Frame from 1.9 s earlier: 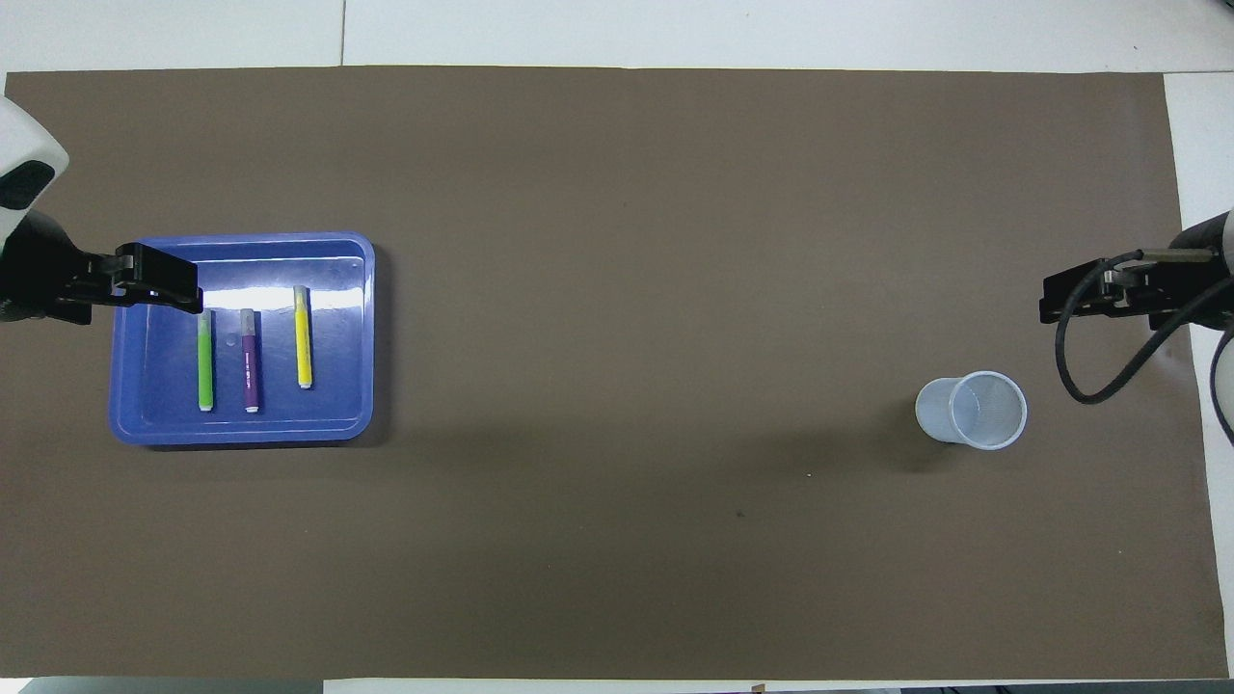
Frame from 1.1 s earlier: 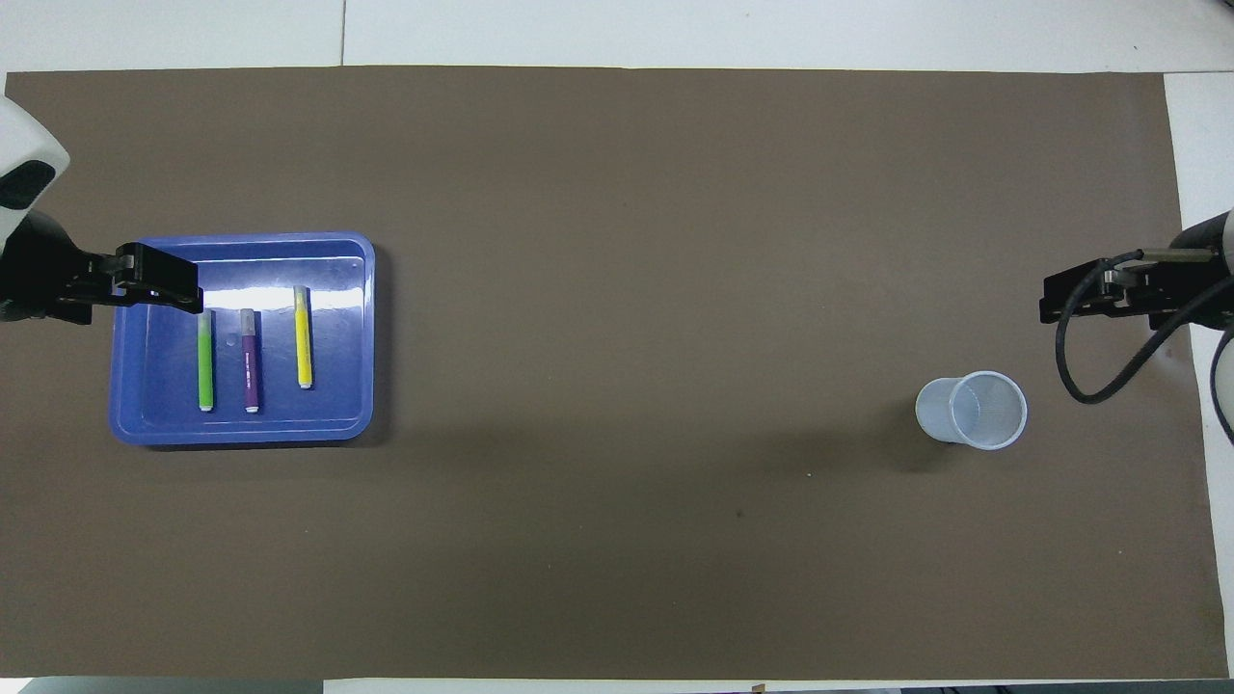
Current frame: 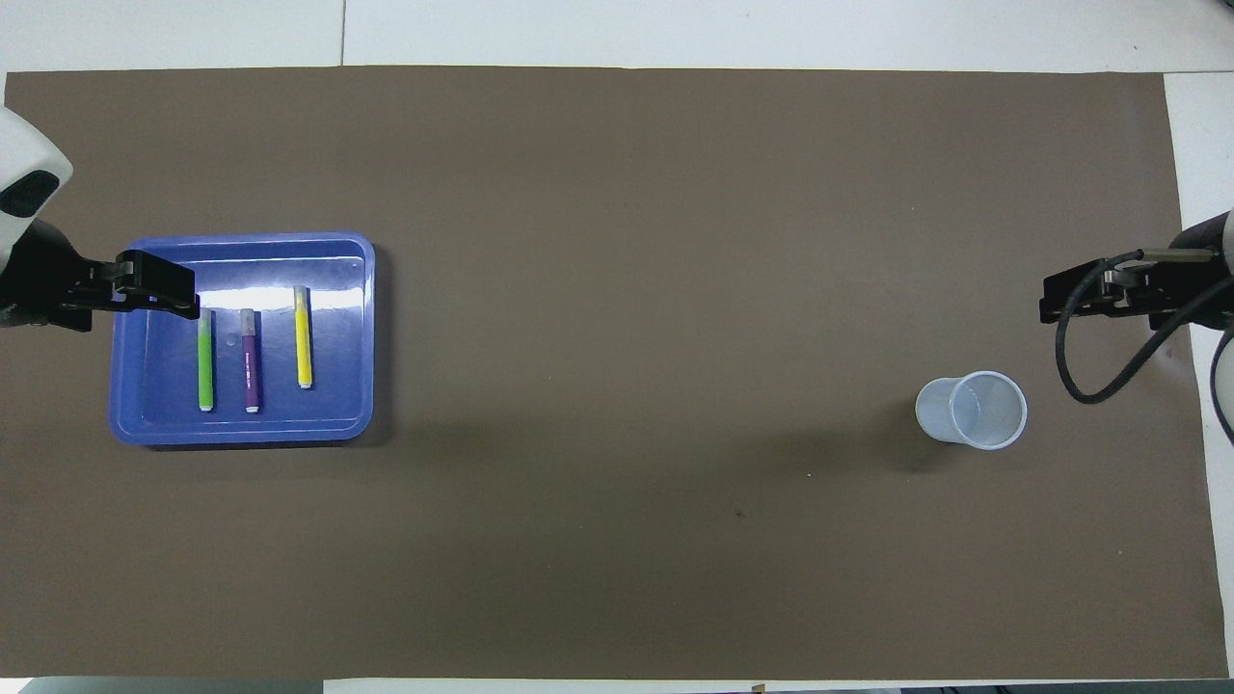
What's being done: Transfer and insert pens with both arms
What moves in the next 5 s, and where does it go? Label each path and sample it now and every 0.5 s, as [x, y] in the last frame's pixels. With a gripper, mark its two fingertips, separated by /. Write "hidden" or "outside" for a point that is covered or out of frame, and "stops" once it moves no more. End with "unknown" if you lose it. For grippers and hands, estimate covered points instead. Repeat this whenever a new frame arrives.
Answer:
green pen: [206, 360] [206, 360] [206, 360] [206, 360] [206, 360] [203, 360] [201, 359] [183, 341] [234, 337] [371, 360] [557, 381]
robot's left gripper: [194, 309]/[93, 320] [169, 326]/[85, 333] [198, 332]/[127, 336] [214, 346]/[159, 350] [225, 348]/[177, 352] [219, 349]/[193, 351] [211, 349]/[200, 350] [193, 327]/[180, 328] [232, 315]/[218, 320] [371, 347]/[360, 361] [560, 357]/[556, 375]

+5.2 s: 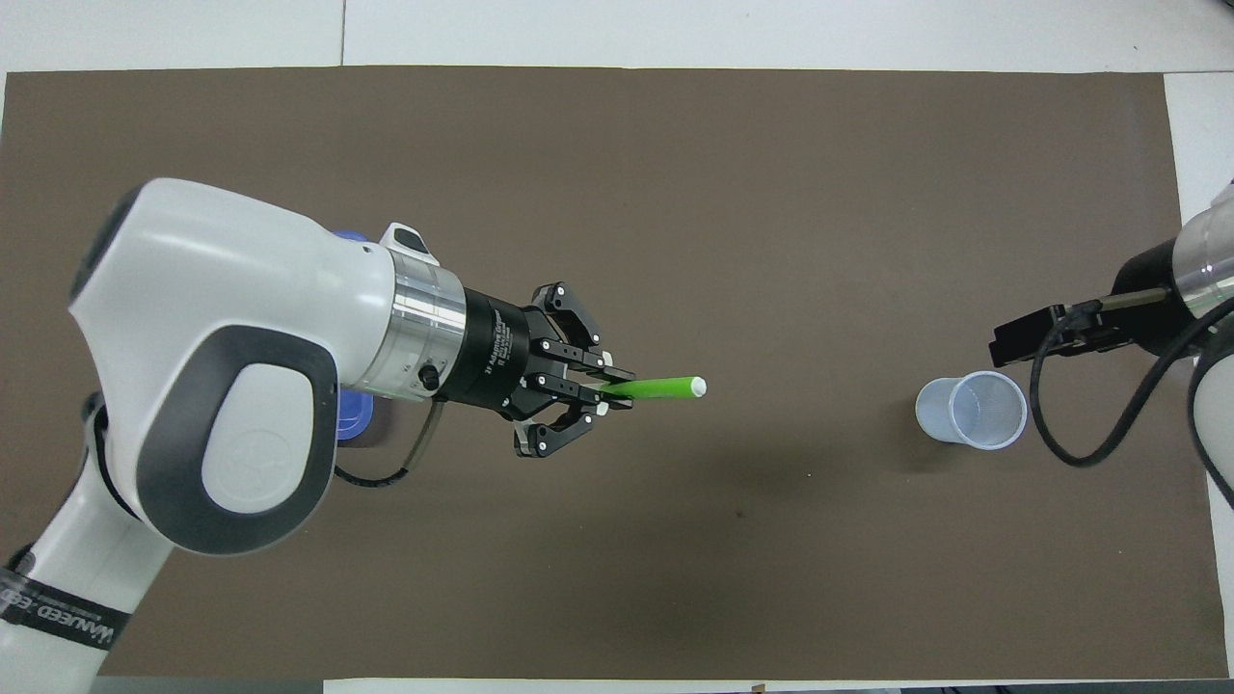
green pen: [646, 389] [677, 408] [693, 401] [700, 405] [704, 402] [703, 401] [701, 402] [783, 389] [904, 381] [997, 386] [1009, 403]
robot's left gripper: [632, 386]/[630, 404] [659, 404]/[659, 422] [680, 402]/[682, 421] [680, 401]/[682, 420] [686, 399]/[689, 417] [686, 398]/[688, 416] [687, 398]/[690, 416] [670, 357]/[684, 436] [559, 287]/[584, 380] [411, 225]/[448, 306] [318, 219]/[345, 307]
robot's right gripper: [1084, 344]/[989, 358] [955, 369]/[876, 346] [842, 375]/[761, 338] [791, 399]/[708, 364] [771, 414]/[694, 379] [750, 412]/[700, 389] [727, 405]/[710, 398] [757, 407]/[739, 402] [1057, 356]/[1040, 359] [1061, 361]/[1045, 368] [1039, 412]/[1024, 417]

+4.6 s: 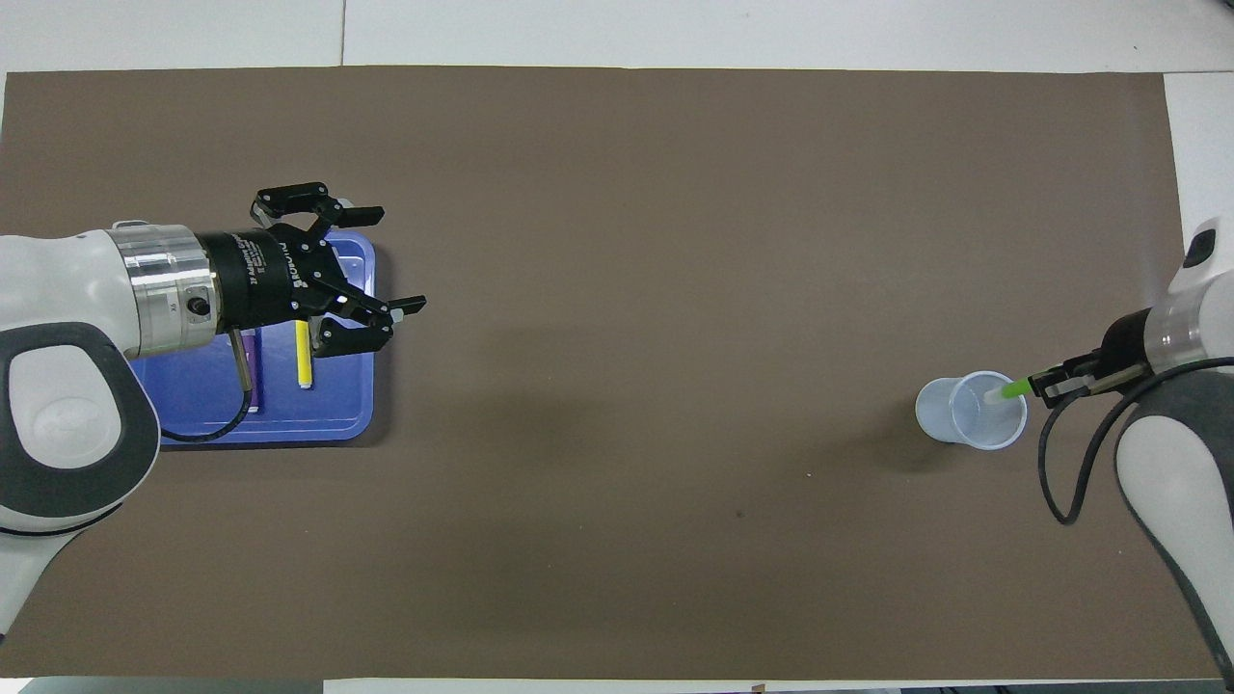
green pen: [1018, 387] [1007, 408] [992, 423] [980, 425] [979, 420] [979, 420] [979, 420] [979, 420] [979, 420] hidden hidden
purple pen: [251, 360] [251, 360] [251, 360] [251, 360] [251, 360] [251, 360] [251, 360] [249, 361] [241, 357] [253, 345] [334, 360]
robot's left gripper: [382, 218]/[420, 299] [309, 224]/[330, 313] [272, 246]/[264, 325] [272, 287]/[218, 331] [269, 308]/[200, 311] [279, 326]/[228, 322] [276, 341]/[228, 338] [258, 342]/[246, 341] [252, 339]/[240, 338] [250, 318]/[237, 320] [333, 330]/[320, 339]
robot's right gripper: [1052, 380]/[1036, 386] [1043, 410]/[1028, 416] [1054, 400]/[1014, 414] [1112, 382]/[1030, 418] [1096, 403]/[1022, 411] [1005, 378]/[954, 338] [820, 385]/[759, 337] [754, 381]/[698, 321] [725, 392]/[666, 331] [723, 411]/[653, 364] [705, 405]/[644, 342]

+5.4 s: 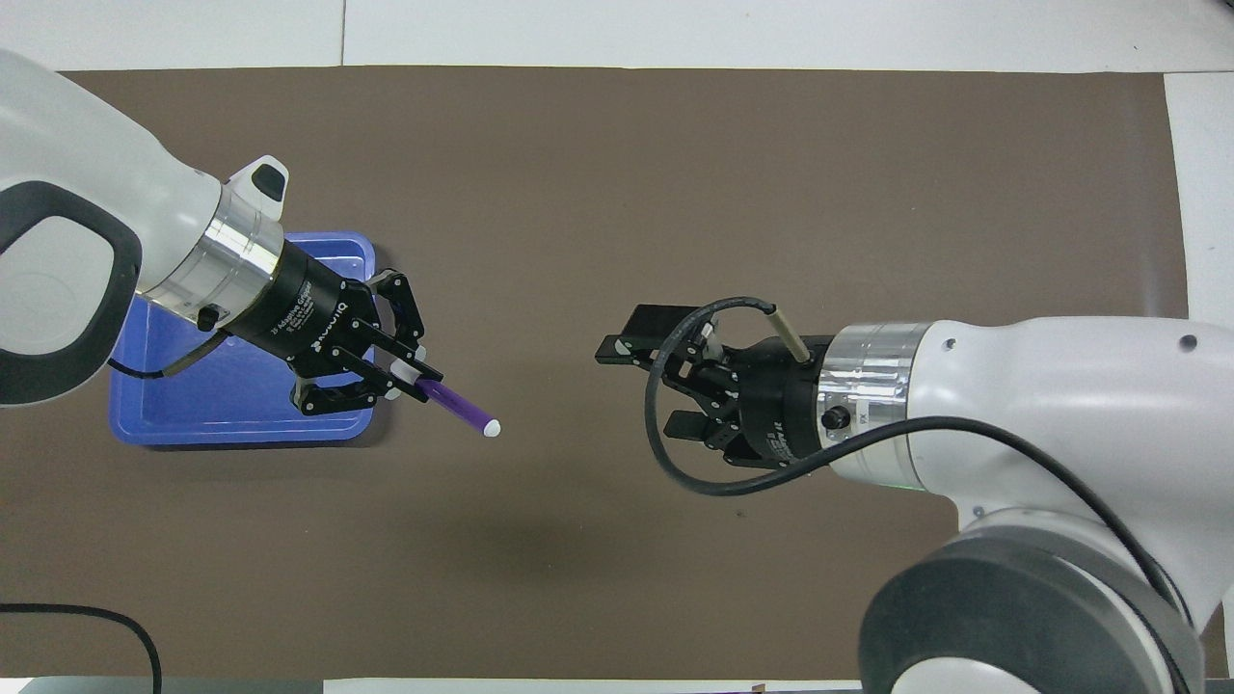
purple pen: [447, 397] [495, 408] [525, 405] [533, 395] [538, 391] [539, 391] [542, 392] [555, 395] [687, 410] [876, 387] [1017, 368]
robot's left gripper: [433, 377]/[423, 392] [481, 397]/[476, 414] [511, 400]/[508, 418] [512, 391]/[511, 409] [519, 391]/[517, 409] [519, 391]/[518, 409] [520, 391]/[519, 409] [517, 344]/[517, 441] [476, 346]/[461, 445] [405, 370]/[353, 444] [339, 374]/[265, 410]
robot's right gripper: [669, 421]/[607, 353] [649, 427]/[584, 362] [606, 444]/[535, 386] [597, 438]/[540, 393] [597, 419]/[544, 375] [580, 405]/[554, 384] [576, 398]/[562, 388] [587, 402]/[573, 393] [720, 404]/[704, 401] [918, 374]/[900, 377] [1062, 349]/[1047, 357]

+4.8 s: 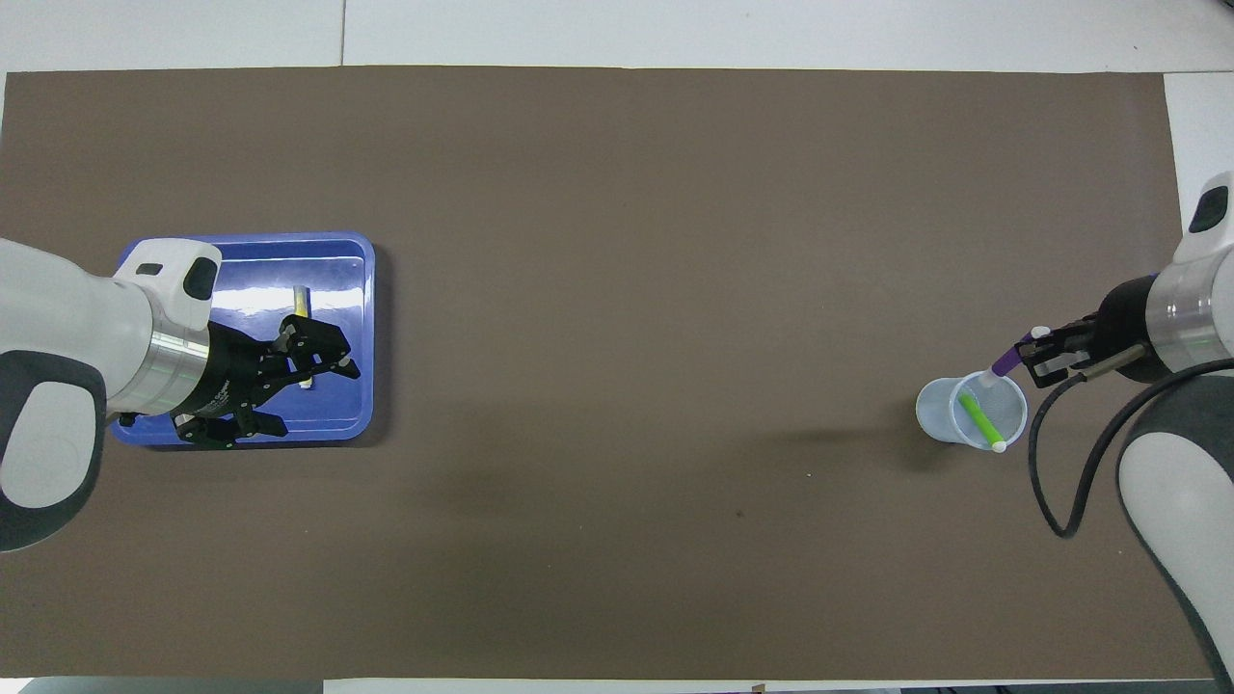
purple pen: [1014, 357] [1023, 388] [1011, 409] [978, 404] [972, 403] [972, 403] hidden hidden hidden [972, 403] [972, 403]
yellow pen: [303, 337] [303, 337] [303, 337] [303, 337] [303, 337] [303, 337] [302, 334] [303, 324] [355, 338] [415, 367] [486, 407]
robot's left gripper: [353, 372]/[287, 425] [328, 361]/[253, 378] [336, 350]/[267, 354] [344, 347]/[287, 349] [339, 335]/[288, 335] [327, 332]/[300, 332] [312, 330]/[300, 330] [307, 314]/[295, 317] [355, 325]/[343, 336] [411, 361]/[404, 379] [514, 405]/[511, 424]
robot's right gripper: [1039, 346]/[1023, 354] [1052, 377]/[1037, 385] [1037, 399]/[1023, 407] [1072, 370]/[1006, 408] [1134, 332]/[1043, 382] [1031, 369]/[940, 384] [844, 415]/[774, 374] [697, 446]/[629, 397] [637, 463]/[568, 413] [631, 452]/[563, 401] [593, 454]/[524, 402]

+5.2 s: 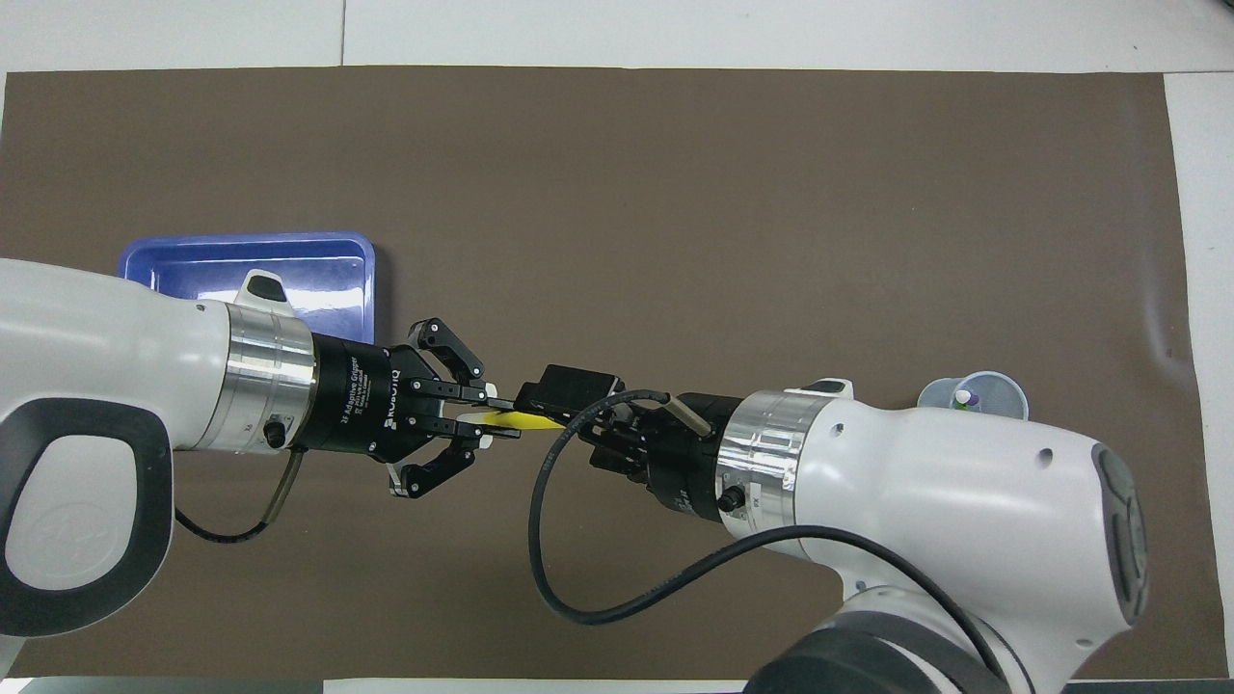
yellow pen: [511, 420] [517, 422] [522, 419] [522, 420] [607, 422] [809, 399] [982, 377] [1019, 382] [992, 394] stops
robot's left gripper: [516, 412]/[514, 431] [518, 413]/[517, 432] [525, 413]/[524, 432] [525, 412]/[524, 431] [513, 367]/[510, 466] [506, 358]/[504, 464] [500, 342]/[502, 448] [465, 320]/[445, 419] [339, 304]/[271, 371] [197, 333]/[88, 344] [170, 355]/[59, 352]
robot's right gripper: [594, 451]/[525, 400] [589, 444]/[528, 401] [562, 429]/[542, 415] [560, 426]/[547, 417] [613, 434]/[597, 428] [849, 395]/[831, 398] [1054, 353]/[1039, 362] [1034, 380]/[1020, 388] [1050, 378]/[1014, 399] [1110, 343]/[1030, 386] [1207, 332]/[1101, 359]

